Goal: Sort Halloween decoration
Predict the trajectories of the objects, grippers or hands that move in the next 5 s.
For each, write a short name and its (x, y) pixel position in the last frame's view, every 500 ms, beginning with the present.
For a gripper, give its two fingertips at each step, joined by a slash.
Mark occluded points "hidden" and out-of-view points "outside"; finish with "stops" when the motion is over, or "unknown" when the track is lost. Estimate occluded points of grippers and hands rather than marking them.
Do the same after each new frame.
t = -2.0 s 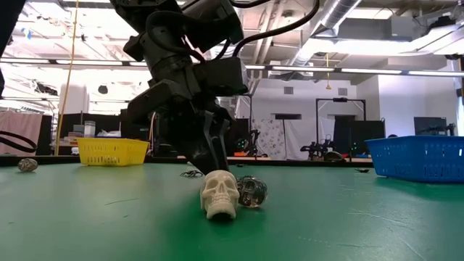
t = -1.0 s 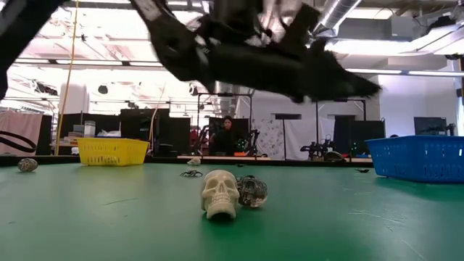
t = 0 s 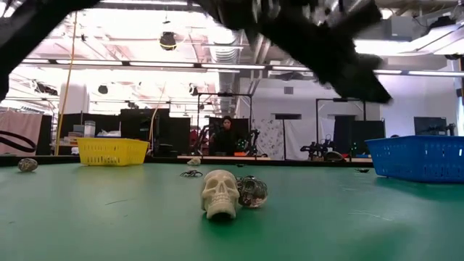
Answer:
robot's left gripper: (380, 86)/(395, 95) (193, 56)/(187, 63) outside outside outside outside outside outside outside (106, 14)/outside outside
robot's right gripper: outside outside outside outside outside outside outside outside (283, 23)/(286, 40) outside outside

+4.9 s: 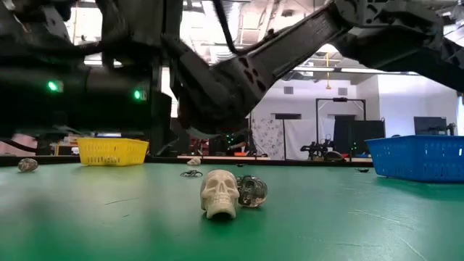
white skull: (220, 194) (220, 194) (220, 194) (220, 194) (220, 194) (201, 199) hidden hidden hidden hidden hidden
robot's right gripper: outside outside (133, 24)/(163, 74) (248, 164)/(238, 153) (252, 182)/(238, 166) (252, 212)/(245, 200) (223, 188)/(223, 186) (182, 143)/(183, 143) (21, 75)/(29, 78) (97, 94)/(101, 93) (85, 86)/(90, 86)

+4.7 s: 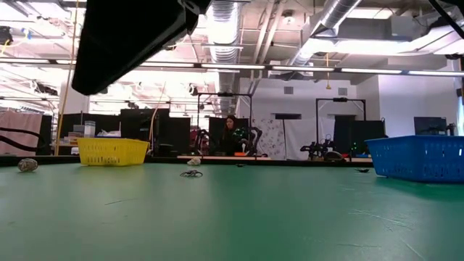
silver skull: hidden hidden hidden hidden hidden hidden (122, 12) (122, 68) hidden hidden hidden
robot's left gripper: outside outside outside outside outside outside (56, 16)/(35, 10) (128, 76)/(127, 76) (109, 130)/(110, 130) (117, 122)/(119, 121) (126, 73)/(121, 64)
robot's right gripper: (93, 90)/(97, 90) (73, 79)/(78, 79) (77, 84)/(82, 84) (80, 85)/(84, 85) (100, 82)/(104, 82) (187, 0)/(187, 3) outside (267, 68)/(267, 67) (249, 122)/(249, 122) (249, 122)/(250, 122) (228, 80)/(229, 81)

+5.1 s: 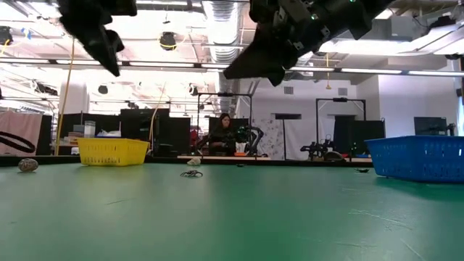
silver skull: (28, 165) (28, 165) (28, 165) (28, 165) (28, 165) (28, 165) (27, 151) hidden hidden hidden hidden
robot's left gripper: (122, 73)/(116, 64) (62, 98)/(40, 93) (40, 149)/(16, 154) (40, 158)/(17, 163) (43, 162)/(21, 166) (39, 167)/(16, 170) (31, 167)/(22, 168) outside outside outside outside
robot's right gripper: (225, 75)/(226, 77) (224, 74)/(224, 76) (225, 74)/(225, 75) (225, 74)/(225, 75) (225, 73)/(225, 75) (225, 73)/(225, 75) (225, 72)/(226, 73) (225, 70)/(226, 72) (226, 71)/(226, 73) (226, 65)/(226, 67) (227, 61)/(227, 63)

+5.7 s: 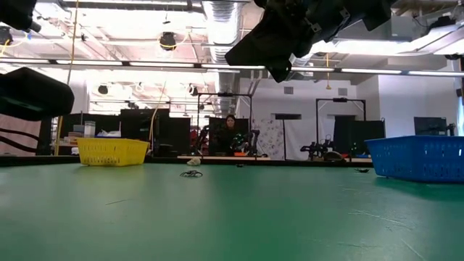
black toy spider: (191, 174) (191, 174) (191, 174) (191, 174) (191, 174) (191, 174) (191, 174) (190, 174) (188, 174) (205, 173) (295, 171)
robot's left gripper: outside outside outside outside outside (78, 25)/(47, 17) (189, 127)/(196, 123) (200, 159)/(210, 159) (181, 176)/(191, 180) (185, 179)/(188, 181) (232, 127)/(233, 127)
robot's right gripper: (227, 61)/(227, 63) (227, 61)/(227, 63) (227, 61)/(227, 63) (228, 59)/(228, 61) (230, 65)/(230, 67) (270, 93)/(270, 95) (282, 86)/(282, 88) (284, 91)/(284, 92) (286, 93)/(286, 94) (319, 109)/(319, 110) (335, 55)/(335, 57)

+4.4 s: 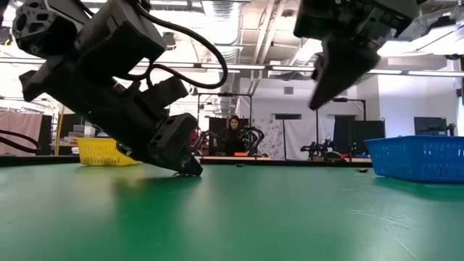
black toy spider: (187, 173) (277, 171) (367, 169) (418, 183) stops
robot's left gripper: (184, 179)/(188, 181) (213, 146)/(214, 146) (321, 72)/(322, 71) (344, 111)/(345, 110) (226, 29)/(226, 28) (181, 15)/(180, 15) (177, 14)/(177, 13) (178, 10)/(177, 9) stops
robot's right gripper: (308, 108)/(308, 109) (336, 69)/(335, 71) (327, 23)/(327, 24) (380, 21)/(379, 24) outside outside outside outside outside outside outside

